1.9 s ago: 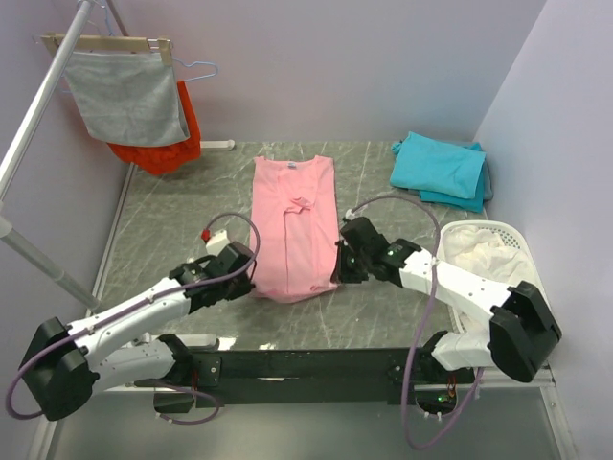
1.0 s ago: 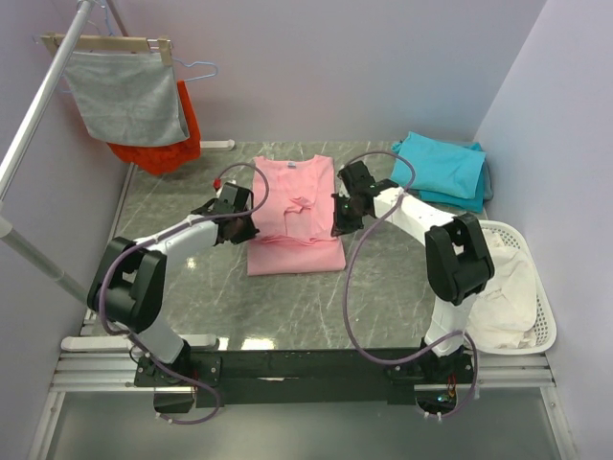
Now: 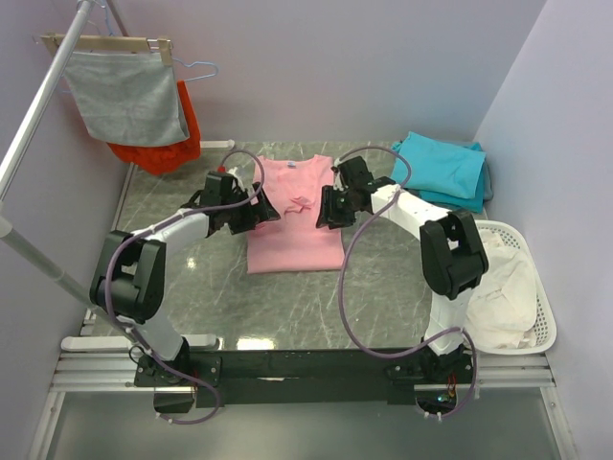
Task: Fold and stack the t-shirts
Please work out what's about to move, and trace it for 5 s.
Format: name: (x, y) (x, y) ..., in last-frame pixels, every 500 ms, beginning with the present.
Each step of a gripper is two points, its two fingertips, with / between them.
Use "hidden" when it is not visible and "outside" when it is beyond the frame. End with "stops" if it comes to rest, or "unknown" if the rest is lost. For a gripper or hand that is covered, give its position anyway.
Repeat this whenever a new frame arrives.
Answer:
pink t-shirt: (295, 217) (295, 215) (295, 214) (295, 214) (295, 213) (294, 213) (294, 213) (294, 213) (294, 213) (295, 215) (300, 239)
robot's left gripper: (255, 226)/(279, 216) (261, 225)/(284, 216) (260, 202)/(284, 197) (257, 232)/(280, 226) (254, 221)/(278, 215) (236, 210)/(263, 202) (231, 244)/(255, 232) (234, 269)/(256, 257) (250, 265)/(258, 260) (258, 263)/(258, 263) (265, 303)/(266, 303)
robot's right gripper: (318, 226)/(329, 227) (318, 226)/(329, 227) (318, 224)/(329, 225) (318, 223)/(329, 225) (318, 223)/(329, 224) (336, 199)/(350, 200) (350, 230)/(363, 233) (343, 253)/(356, 257) (330, 253)/(341, 257) (332, 257)/(332, 257) (341, 287)/(348, 289)

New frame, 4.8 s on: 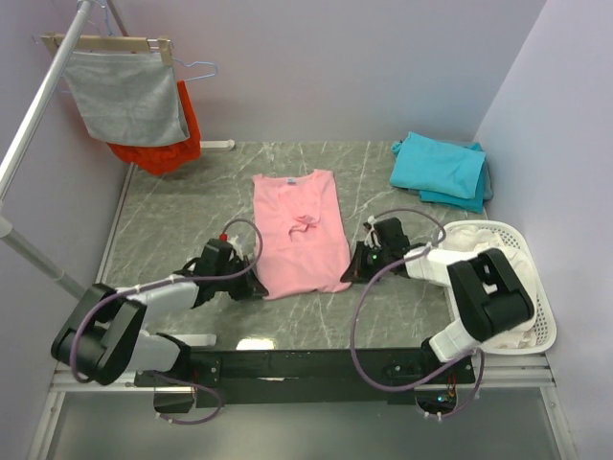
pink t-shirt: (300, 237) (300, 244) (300, 248) (300, 250) (300, 239) (301, 228) (299, 214) (298, 210) stops
robot's left gripper: (267, 292)/(267, 292) (253, 304)/(264, 300) (264, 303)/(264, 303) (261, 301)/(261, 301) (264, 266)/(264, 266) (263, 219)/(263, 219) (260, 201)/(281, 189) (258, 179)/(279, 168) (272, 182)/(289, 172) (268, 194)/(287, 185) (257, 191)/(279, 183)
robot's right gripper: (342, 279)/(342, 279) (346, 289)/(359, 293) (343, 293)/(343, 293) (343, 291)/(343, 291) (342, 275)/(342, 275) (332, 220)/(332, 220) (325, 177)/(334, 181) (329, 168)/(341, 172) (311, 189)/(322, 192) (316, 185)/(328, 188) (321, 184)/(332, 188)

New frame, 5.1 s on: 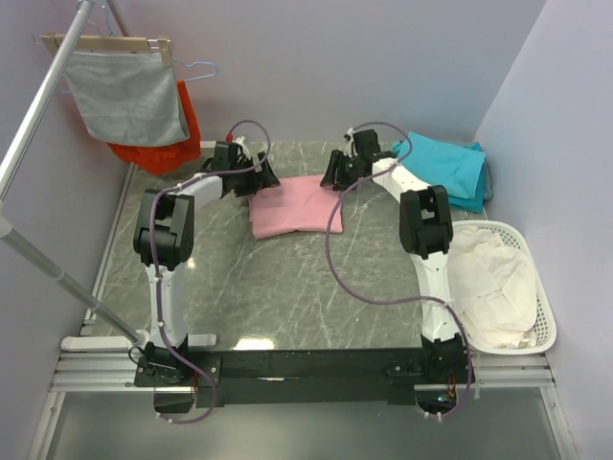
pink t-shirt: (296, 206) (296, 206) (296, 206) (295, 206) (294, 206) (300, 208) (301, 208) (302, 208) (301, 214) stops
robot's left gripper: (256, 191)/(278, 184) (239, 201)/(263, 192) (239, 237)/(262, 227) (257, 242)/(264, 238) (256, 239)/(257, 239) (234, 241)/(260, 233) (254, 201)/(276, 193) (267, 212)/(286, 203) (262, 216)/(283, 209) (252, 205)/(276, 199) (250, 218)/(274, 211)
robot's right gripper: (322, 186)/(334, 189) (338, 183)/(352, 186) (339, 220)/(352, 224) (336, 225)/(343, 228) (342, 225)/(342, 225) (349, 224)/(357, 226) (335, 173)/(343, 176) (325, 197)/(333, 201) (331, 212)/(340, 216) (334, 210)/(350, 216) (338, 219)/(355, 225)

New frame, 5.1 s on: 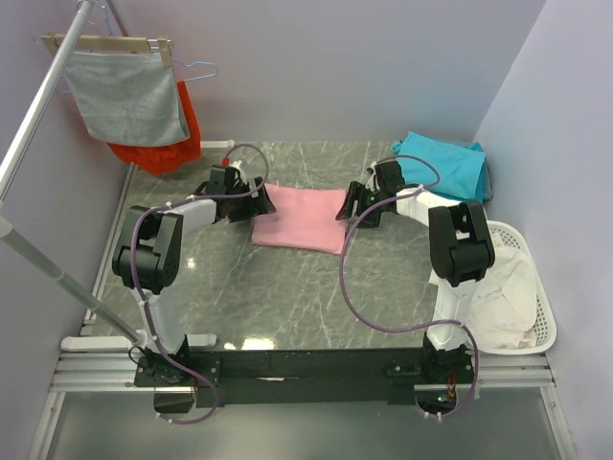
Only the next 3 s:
pink t-shirt: (301, 218) (297, 217) (303, 209) (372, 158) (423, 160) (424, 165) (426, 164)
robot's left gripper: (251, 217)/(275, 210) (256, 218)/(278, 211) (257, 219)/(279, 212) (262, 211)/(283, 204) (265, 211)/(285, 203) (261, 216)/(282, 208) (244, 205)/(270, 197)
robot's right gripper: (337, 218)/(354, 225) (308, 219)/(320, 224) (319, 214)/(319, 214) (394, 128)/(394, 128) (443, 177)/(444, 178) (456, 163)/(478, 185) (404, 195)/(433, 209)

